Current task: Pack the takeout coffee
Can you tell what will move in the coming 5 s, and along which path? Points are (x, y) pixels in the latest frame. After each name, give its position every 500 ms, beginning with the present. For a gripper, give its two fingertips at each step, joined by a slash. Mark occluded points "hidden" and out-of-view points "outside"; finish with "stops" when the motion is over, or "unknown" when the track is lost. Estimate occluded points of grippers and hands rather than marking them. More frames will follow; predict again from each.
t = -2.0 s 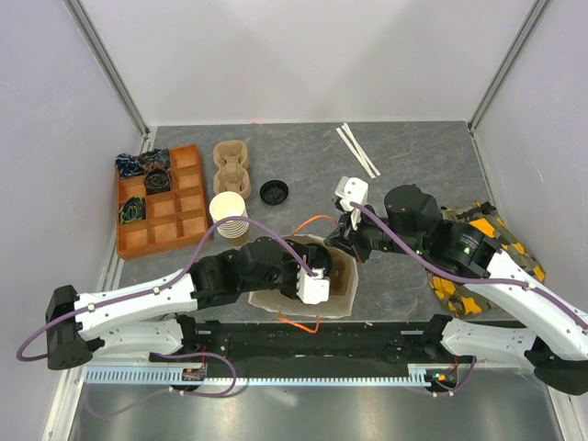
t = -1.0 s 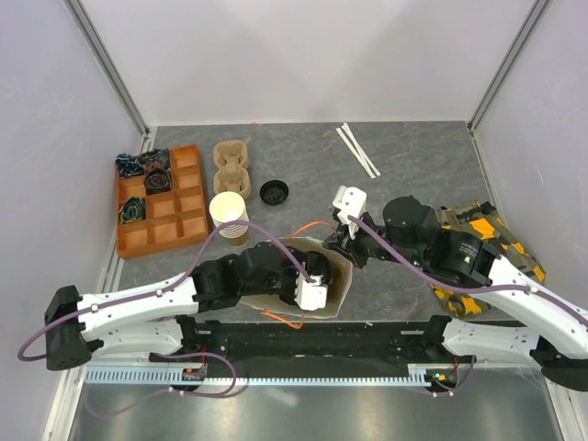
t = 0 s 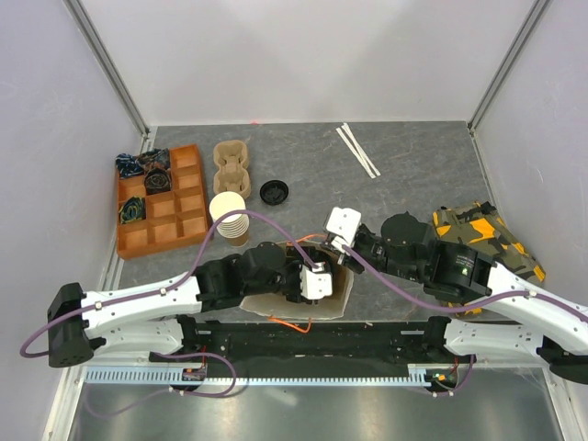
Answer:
paper bag with orange handles: (299, 280) (296, 281) (298, 282) (296, 282) (298, 279) (302, 273) (303, 271) (303, 270) (306, 266) (308, 260) (311, 249)
coffee cup with black lid: (319, 265) hidden hidden hidden hidden hidden hidden hidden (335, 255) (335, 254) (334, 251)
robot's left gripper: (319, 256)/(321, 284) (324, 264)/(324, 291) (324, 260)/(325, 287) (324, 262)/(325, 288) (326, 260)/(327, 286) (330, 255)/(330, 281) (330, 255)/(330, 281) (329, 251)/(329, 282) (328, 249)/(328, 283) (324, 248)/(325, 282) (328, 229)/(331, 266)
robot's right gripper: (321, 243)/(321, 243) (320, 246)/(320, 246) (319, 247)/(319, 247) (319, 248)/(319, 248) (321, 245)/(321, 245) (325, 239)/(325, 239) (327, 237)/(327, 237) (327, 237)/(327, 237) (328, 235)/(328, 235) (328, 232)/(328, 232) (331, 225)/(331, 225)

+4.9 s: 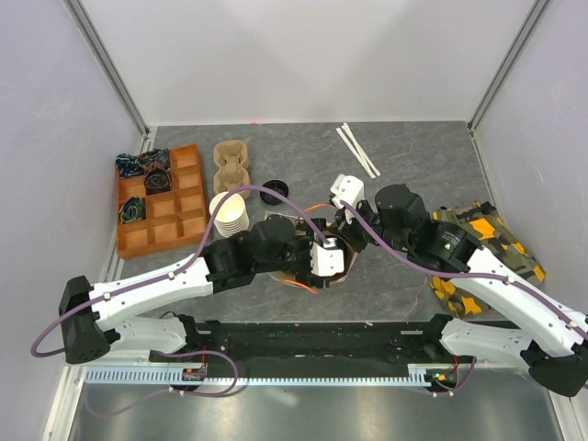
paper bag with orange handles: (311, 250) (314, 244) (316, 240) (315, 238) (314, 235) (315, 232) stops
robot's left gripper: (328, 232)/(330, 268) (322, 217)/(326, 250) (316, 218)/(320, 238) (312, 200)/(318, 216) (310, 177)/(317, 191) (299, 162)/(307, 175) (287, 140)/(297, 152) (249, 118)/(261, 124) (248, 127)/(259, 130) (249, 132)/(260, 135) (251, 134)/(262, 137)
robot's right gripper: (330, 227)/(330, 227) (334, 219)/(334, 219) (335, 215)/(335, 215) (336, 210)/(336, 210) (336, 203)/(338, 202) (328, 205)/(343, 182) (334, 175)/(360, 146) (388, 119)/(418, 113) (376, 148)/(383, 145) (367, 162)/(372, 160) (364, 166)/(369, 164)

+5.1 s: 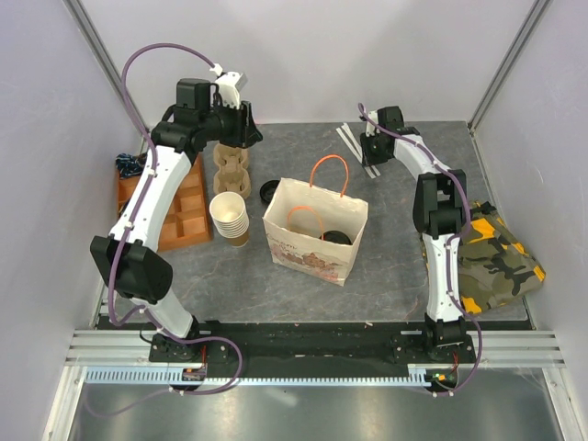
white wrapped straw: (360, 149) (358, 148) (364, 112) (357, 69) (317, 92) (277, 114) (260, 130) (289, 168) (307, 199) (315, 216) (326, 229)
robot's left gripper: (251, 134)/(262, 137) (251, 133)/(262, 136) (249, 127)/(264, 131) (259, 75)/(271, 83) (262, 81)/(264, 93) (257, 88)/(257, 89) (258, 100)/(258, 100) (311, 157)/(311, 157) (330, 187)/(330, 187) (324, 195)/(325, 204) (319, 151)/(327, 181)
robot's right gripper: (364, 165)/(369, 164) (367, 164)/(367, 164) (375, 133)/(375, 133) (369, 91)/(369, 91) (314, 133)/(314, 133) (295, 156)/(295, 156) (303, 159)/(329, 131) (374, 121)/(411, 107) (376, 133)/(412, 123) (372, 143)/(407, 131) (370, 135)/(405, 123)

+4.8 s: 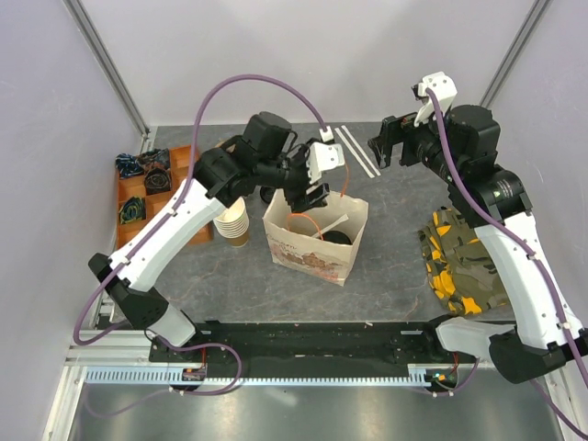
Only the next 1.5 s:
robot's left gripper: (322, 177)/(327, 203) (279, 107)/(299, 136) (197, 129)/(219, 129) (201, 192)/(224, 190)
robot's right gripper: (372, 139)/(407, 127) (368, 132)/(403, 119) (381, 155)/(415, 146) (400, 201)/(433, 199)

